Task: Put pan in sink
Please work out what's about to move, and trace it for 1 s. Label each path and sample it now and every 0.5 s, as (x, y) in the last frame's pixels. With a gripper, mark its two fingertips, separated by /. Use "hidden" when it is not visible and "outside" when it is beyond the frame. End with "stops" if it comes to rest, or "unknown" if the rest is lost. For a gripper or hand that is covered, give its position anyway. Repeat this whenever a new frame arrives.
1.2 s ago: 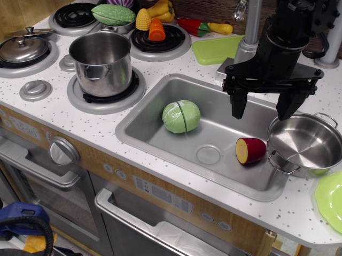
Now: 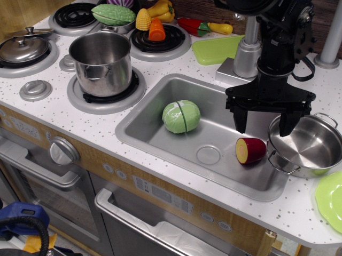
shallow silver pan with two handles: (305, 145) (304, 145) (294, 140)
black robot gripper: (241, 133)/(283, 136) (242, 140)/(278, 142) (244, 144)/(263, 143)

